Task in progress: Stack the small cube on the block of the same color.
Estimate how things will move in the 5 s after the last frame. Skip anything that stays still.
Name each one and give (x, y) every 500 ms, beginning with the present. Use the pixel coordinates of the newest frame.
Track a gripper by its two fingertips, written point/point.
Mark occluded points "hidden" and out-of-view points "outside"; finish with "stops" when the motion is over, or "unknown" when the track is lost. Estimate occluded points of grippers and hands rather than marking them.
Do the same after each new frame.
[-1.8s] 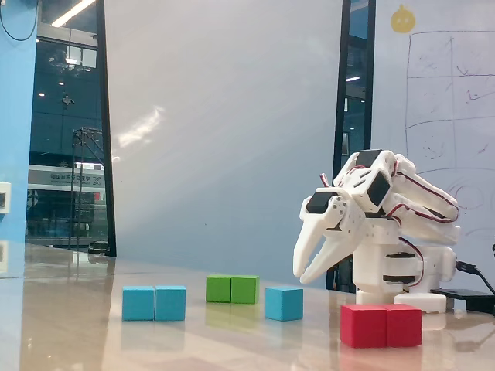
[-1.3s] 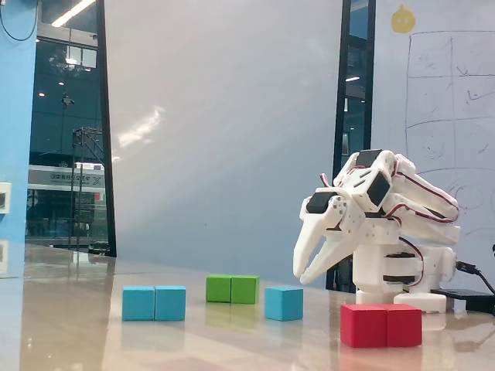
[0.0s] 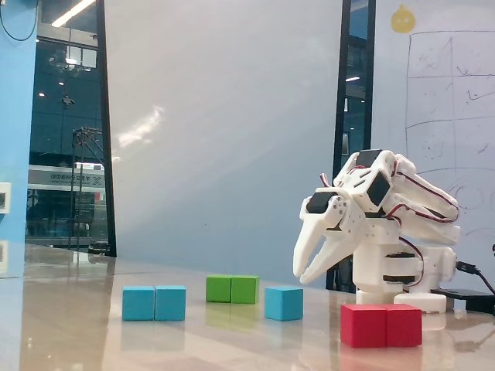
small blue cube: (284, 304) (284, 304) (284, 304) (284, 304) (284, 304) (284, 304) (284, 304) (284, 304) (273, 287) (255, 260) (238, 233)
gripper: (302, 281)/(300, 279) (303, 267)/(301, 265) (274, 218)/(272, 217) (288, 265)/(286, 264) (290, 279)/(279, 277) (294, 281)/(258, 275) (305, 298)/(269, 301) (304, 307)/(268, 312) (301, 310)/(281, 312) (293, 308)/(274, 308) (256, 239)/(236, 233)

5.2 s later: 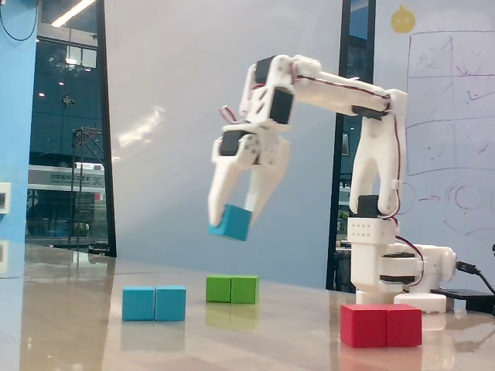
small blue cube: (230, 222) (180, 241) (171, 267) (164, 271) (164, 271) (165, 272) (168, 272) (173, 273) stops
gripper: (241, 233)/(219, 227) (185, 251)/(162, 246) (186, 278)/(162, 276) (172, 278)/(148, 275) (172, 278)/(148, 275) (177, 281)/(153, 279) (177, 281)/(153, 279) (191, 292)/(149, 292) (190, 281)/(110, 281) (181, 275)/(104, 273) (179, 253)/(147, 247)

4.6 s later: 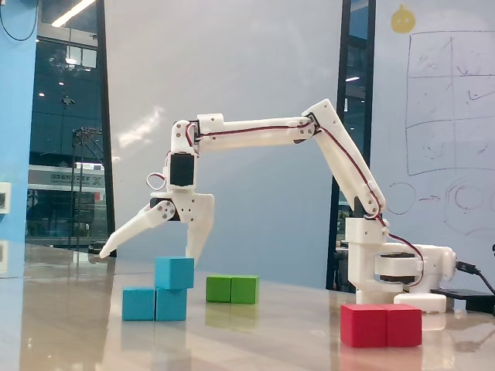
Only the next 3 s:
gripper: (181, 274)/(104, 271) (187, 247)/(171, 244) (258, 232)/(256, 231) (296, 271)/(296, 271) (292, 276)/(292, 275) (298, 281)/(298, 281) (301, 284)/(300, 283)

